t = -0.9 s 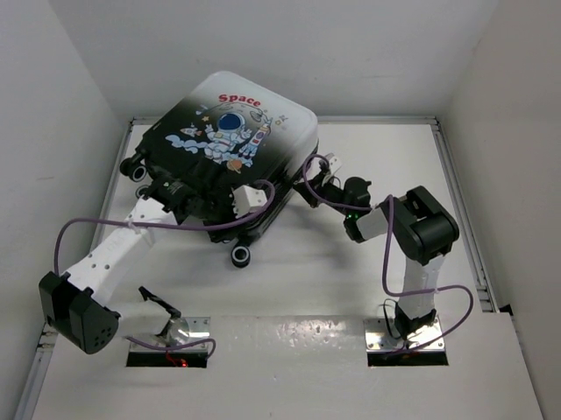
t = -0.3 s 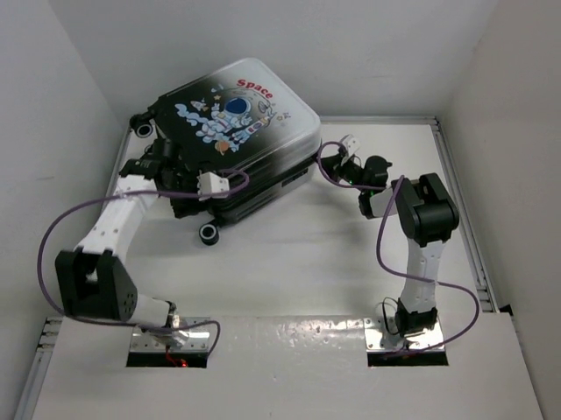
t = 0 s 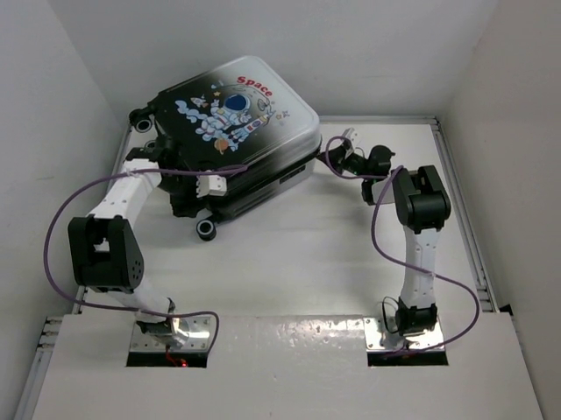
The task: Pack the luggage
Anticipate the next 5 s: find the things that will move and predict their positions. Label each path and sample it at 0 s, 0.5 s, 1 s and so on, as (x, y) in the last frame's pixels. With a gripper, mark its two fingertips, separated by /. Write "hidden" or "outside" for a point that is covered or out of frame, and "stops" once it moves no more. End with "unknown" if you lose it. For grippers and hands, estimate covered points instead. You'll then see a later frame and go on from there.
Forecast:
space-themed hard-shell suitcase: (228, 142) (226, 140) (219, 138) (214, 136) (203, 130) (196, 129) stops
robot's left gripper: (194, 201)/(195, 218) (185, 204)/(185, 217) (165, 199)/(168, 211) (150, 192)/(161, 203) (116, 181)/(132, 188) (97, 179)/(103, 180) (73, 163)/(105, 165) (84, 152)/(116, 155) (108, 126)/(140, 128) (108, 131)/(139, 130) (108, 132)/(138, 129)
robot's right gripper: (318, 155)/(318, 154) (313, 132)/(313, 132) (291, 120)/(291, 120) (283, 116)/(283, 116) (269, 121)/(269, 121) (266, 122)/(266, 122) (268, 123)/(269, 122) (265, 119)/(267, 118) (277, 124)/(285, 122) (277, 118)/(283, 123) (265, 135)/(269, 142)

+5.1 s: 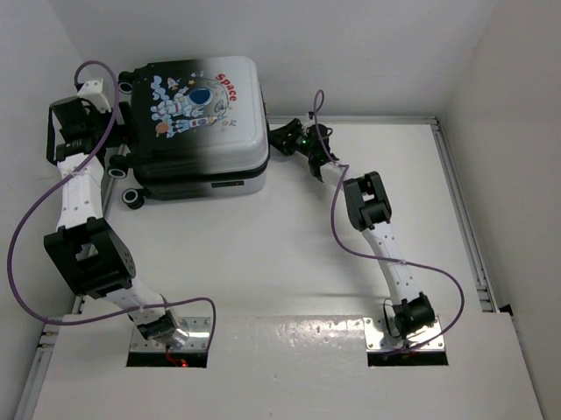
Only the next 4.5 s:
space-themed hard-shell suitcase: (196, 129) (199, 140) (220, 161) (239, 176) (240, 177) (240, 177) (240, 177) (240, 177) (241, 182) (241, 183)
robot's left gripper: (107, 132)/(138, 129) (105, 133)/(136, 129) (149, 134)/(177, 139) (216, 148)/(229, 162) (219, 148)/(233, 163) (219, 148)/(233, 162) (220, 145)/(234, 160) (220, 145)/(234, 160) (221, 145)/(237, 160) (212, 138)/(237, 153)
robot's right gripper: (264, 135)/(268, 141) (273, 157)/(274, 159) (296, 219)/(302, 220) (345, 185)/(346, 185) (315, 198)/(319, 197) (317, 202)/(326, 194) (312, 204)/(319, 194) (310, 197)/(311, 197) (303, 222)/(303, 221) (323, 223)/(333, 198)

